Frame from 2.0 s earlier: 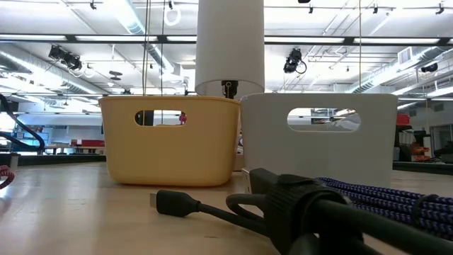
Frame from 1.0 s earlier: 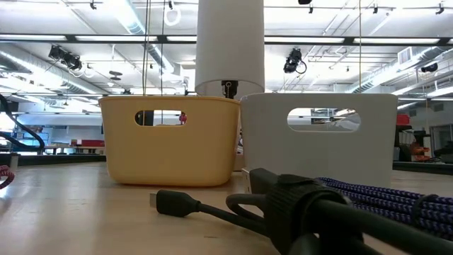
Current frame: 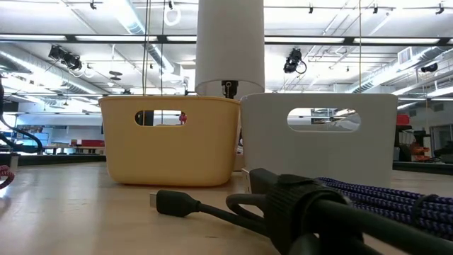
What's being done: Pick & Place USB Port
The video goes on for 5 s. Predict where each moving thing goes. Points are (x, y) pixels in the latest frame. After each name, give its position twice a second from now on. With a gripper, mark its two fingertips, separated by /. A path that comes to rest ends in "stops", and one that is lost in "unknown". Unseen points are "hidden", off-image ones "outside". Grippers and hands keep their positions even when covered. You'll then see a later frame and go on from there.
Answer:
robot's right gripper: outside outside outside outside outside (286, 48)/(287, 50) (284, 81)/(286, 84) (278, 73)/(287, 90) (272, 35)/(277, 52) (272, 30)/(275, 47) (272, 31)/(275, 47)

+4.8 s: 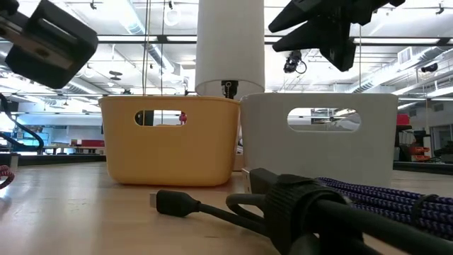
robot's right gripper: (272, 31)/(275, 47) (272, 31)/(275, 47) (272, 31)/(275, 47) (271, 28)/(274, 45) (270, 27)/(274, 44) (267, 14)/(269, 32) outside outside outside outside outside

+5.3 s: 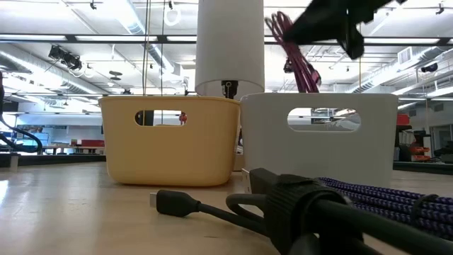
red braided cable: (296, 57) (318, 98) (321, 113) hidden hidden hidden hidden hidden hidden hidden hidden
purple braided cable: (391, 206) (391, 206) (391, 206) (391, 206) (391, 206) (391, 206) (391, 206) (391, 206) (390, 207) (386, 209) (369, 194)
robot's right gripper: (284, 37)/(284, 38) (301, 83)/(302, 86) (303, 84)/(307, 95) (302, 34)/(302, 59) outside outside outside outside outside outside outside

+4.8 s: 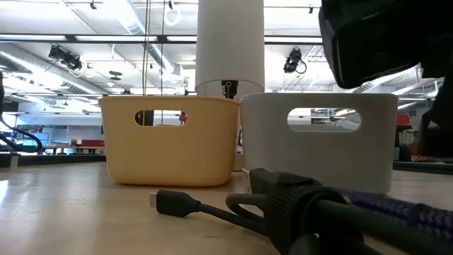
purple braided cable: (384, 210) (339, 133) (285, 3) (290, 47) (302, 71) (314, 95) (327, 120) (333, 135) stops
robot's left gripper: outside outside outside outside outside outside outside outside outside (185, 56)/(149, 50) (242, 126)/(199, 142)
robot's right gripper: outside outside outside (306, 44)/(306, 44) (307, 84)/(307, 84) (314, 105)/(314, 105) (316, 102)/(317, 105) (304, 94)/(309, 103) (288, 44)/(291, 59) (282, 8)/(282, 26) (283, 6)/(283, 25)

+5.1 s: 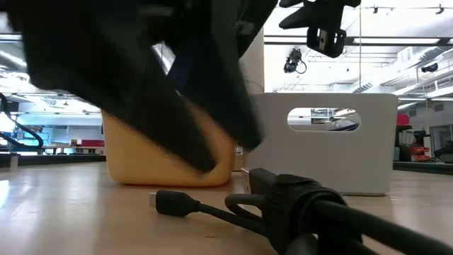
black USB cable with strap: (306, 216) (310, 218) (315, 218) (329, 218) (329, 218) (323, 220) (316, 221) (315, 81) (224, 26) (197, 50) (192, 84)
robot's left gripper: (255, 138)/(213, 158) (269, 169)/(226, 197) (272, 186)/(247, 205) (273, 153)/(273, 153) (256, 165)/(232, 177) (295, 172)/(236, 212) (281, 234)/(271, 242) (295, 95)/(290, 97) (193, 45)/(191, 47) (174, 50)/(174, 50) (175, 99)/(176, 97)

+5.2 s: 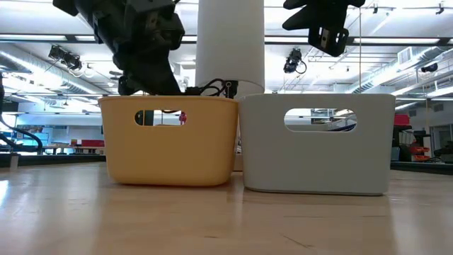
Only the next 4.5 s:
black USB cable with strap: (190, 96) (177, 126) hidden hidden hidden hidden hidden hidden hidden hidden
robot's left gripper: (178, 102)/(179, 100) (175, 106)/(182, 93) (189, 73)/(187, 57) (164, 47)/(160, 34) (123, 26)/(110, 10) (116, 39)/(106, 27) (121, 69)/(112, 59) stops
robot's right gripper: (288, 9)/(287, 27) (287, 10)/(287, 27) (286, 15)/(286, 32) (311, 59)/(311, 67) (359, 27)/(350, 38) (361, 22)/(351, 32) (355, 61)/(347, 69) (351, 66)/(344, 73) (377, 38)/(365, 46) outside

